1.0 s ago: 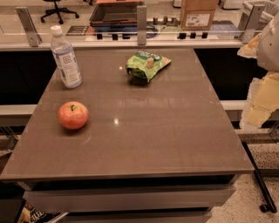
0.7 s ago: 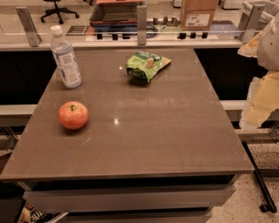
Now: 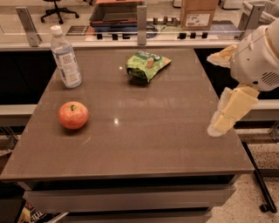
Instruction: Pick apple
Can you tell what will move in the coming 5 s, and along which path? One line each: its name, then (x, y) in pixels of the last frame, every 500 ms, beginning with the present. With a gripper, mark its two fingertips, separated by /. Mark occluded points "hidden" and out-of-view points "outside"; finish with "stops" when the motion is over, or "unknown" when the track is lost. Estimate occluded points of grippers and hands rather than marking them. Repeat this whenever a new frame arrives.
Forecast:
robot gripper: (212, 133)/(208, 59) (179, 139)/(180, 68) (149, 145)/(153, 75) (144, 134)/(150, 70) (139, 124)/(147, 65) (123, 115)/(135, 64) (106, 112)/(123, 64) (89, 115)/(108, 65) (74, 125)/(92, 71) (66, 134)/(82, 84) (61, 128)/(73, 92)

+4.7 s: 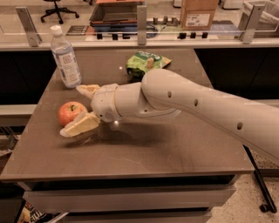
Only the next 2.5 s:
red apple: (73, 115) (73, 114) (72, 114) (71, 115) (75, 108) (81, 92)
robot gripper: (63, 133)/(77, 88) (60, 126)/(71, 94) (59, 123)/(68, 96) (58, 124)/(67, 98) (62, 117)/(70, 90) (68, 103)/(76, 74)

